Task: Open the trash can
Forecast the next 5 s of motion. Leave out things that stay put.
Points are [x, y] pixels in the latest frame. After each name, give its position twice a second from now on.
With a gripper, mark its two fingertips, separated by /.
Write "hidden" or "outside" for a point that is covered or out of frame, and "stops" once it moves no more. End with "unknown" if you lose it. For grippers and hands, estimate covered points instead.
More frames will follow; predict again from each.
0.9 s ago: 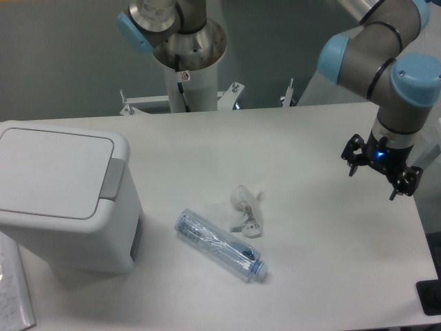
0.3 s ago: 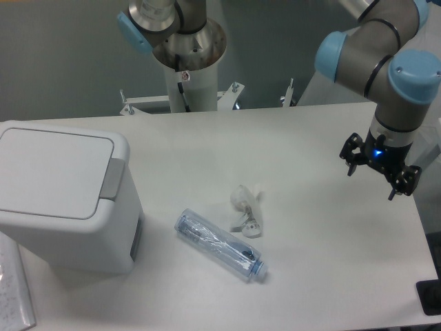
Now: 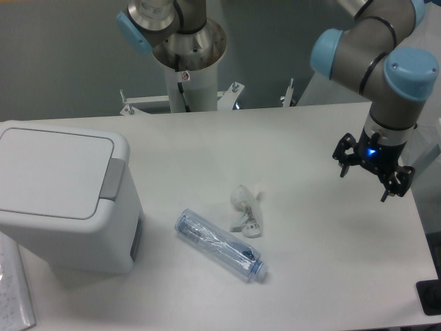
white trash can lid: [54, 172] [54, 172] [54, 172] [54, 172] [54, 172] [54, 172] [54, 172] [4, 142] [4, 150] stops
gripper: [384, 198]/[345, 175] [363, 204]/[317, 191] [287, 225]/[235, 217] [201, 220]/[143, 214] [175, 188]/[119, 182] [170, 189]/[118, 184] [169, 191]/[118, 186] [169, 192]/[118, 187] [201, 188]/[145, 185] [298, 196]/[244, 191] [347, 209]/[302, 195]

